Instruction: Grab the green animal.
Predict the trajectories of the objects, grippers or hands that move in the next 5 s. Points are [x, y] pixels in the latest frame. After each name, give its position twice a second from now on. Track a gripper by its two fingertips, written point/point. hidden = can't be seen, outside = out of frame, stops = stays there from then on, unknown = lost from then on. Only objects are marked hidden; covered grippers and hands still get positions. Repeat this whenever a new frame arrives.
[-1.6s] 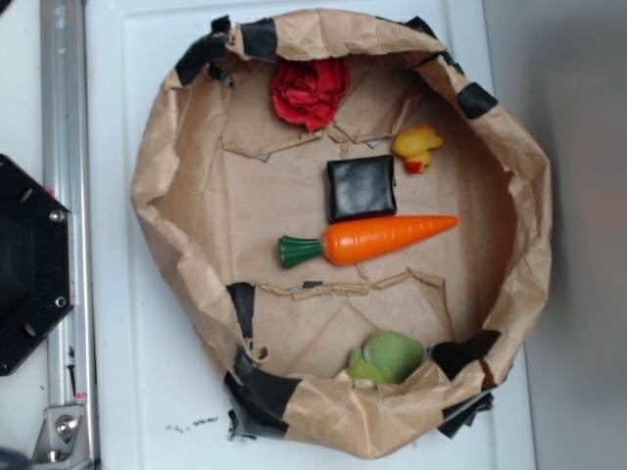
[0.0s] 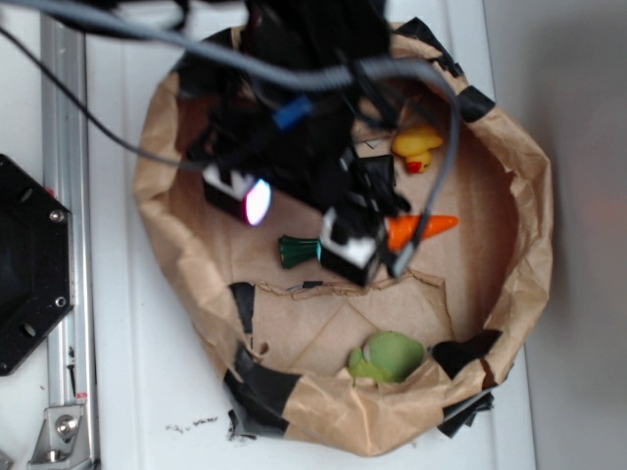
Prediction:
green plush animal: [386, 360] [396, 365] [400, 366] [396, 364] [391, 362] [388, 360] [388, 360] [385, 364] [367, 366] [362, 364] [374, 358]
orange toy carrot: [367, 240] [375, 237] [383, 234] [392, 231] [402, 228] [409, 225] stops
robot's right gripper: [257, 200]/[341, 245] [279, 302]/[357, 347] [361, 310]/[439, 352] [371, 348]/[427, 396] [336, 316]/[362, 343] [268, 210]/[300, 231] [283, 233]/[357, 277] [346, 326]/[420, 377] [329, 362]/[382, 405] [322, 369]/[348, 396] [284, 222]/[303, 239]

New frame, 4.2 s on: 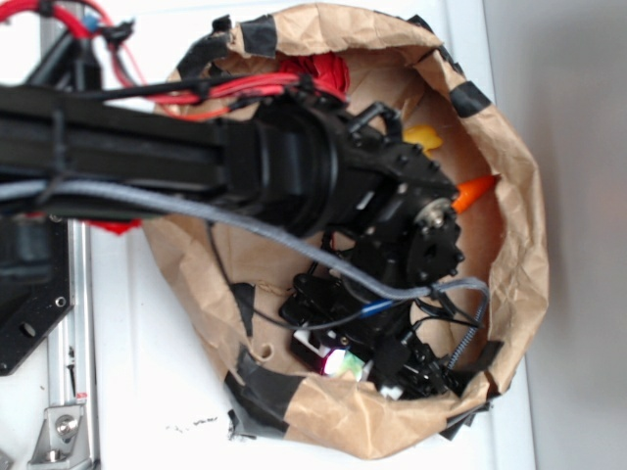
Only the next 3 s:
green plush animal: [355, 368] [367, 362] [374, 358] [374, 358] [378, 354] [357, 361] [294, 340]
orange toy carrot: [409, 225] [409, 225] [409, 225] [409, 225] [412, 202] stops
robot's right gripper: [325, 370]/[366, 405] [303, 314]/[322, 334] [286, 209]/[312, 230] [330, 278]/[394, 329] [366, 332]/[436, 386] [350, 362]/[398, 403] [316, 319]/[349, 370]

